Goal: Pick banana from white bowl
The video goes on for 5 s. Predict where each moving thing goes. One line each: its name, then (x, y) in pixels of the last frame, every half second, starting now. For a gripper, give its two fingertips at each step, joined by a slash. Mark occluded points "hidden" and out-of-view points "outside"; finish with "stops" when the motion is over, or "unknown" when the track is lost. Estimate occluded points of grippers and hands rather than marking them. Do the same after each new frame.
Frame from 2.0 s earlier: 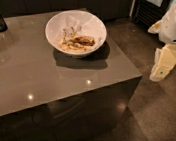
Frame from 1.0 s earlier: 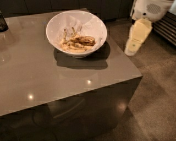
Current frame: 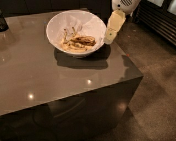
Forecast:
robot gripper: (107, 42)/(114, 13) (98, 37)/(104, 12) (90, 33)/(97, 10) (84, 33)/(90, 11) (80, 32)/(86, 12) (79, 33)/(84, 14) (79, 34)/(84, 17) (80, 37)/(85, 21) (79, 39)/(84, 24) (79, 42)/(83, 27) (79, 44)/(82, 31)

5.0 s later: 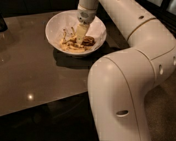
brown-spotted banana: (81, 39) (81, 39) (81, 39) (81, 40) (81, 41) (81, 39) (81, 36) (83, 35) (83, 35) (82, 37) (81, 41)
robot gripper: (79, 44)/(82, 31) (79, 46)/(82, 33) (79, 47)/(82, 34) (80, 43)/(82, 37) (81, 42)/(82, 39) (82, 40)/(82, 36) (83, 36)/(84, 33) (84, 36)/(85, 32) (84, 36)/(85, 31) (83, 37)/(85, 32) (83, 42)/(84, 37)

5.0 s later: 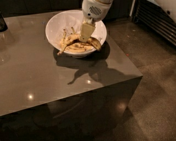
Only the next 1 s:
brown-spotted banana: (81, 41) (82, 48) (84, 55)
robot gripper: (83, 42)/(84, 37) (84, 48)/(86, 43) (86, 55)/(87, 49)

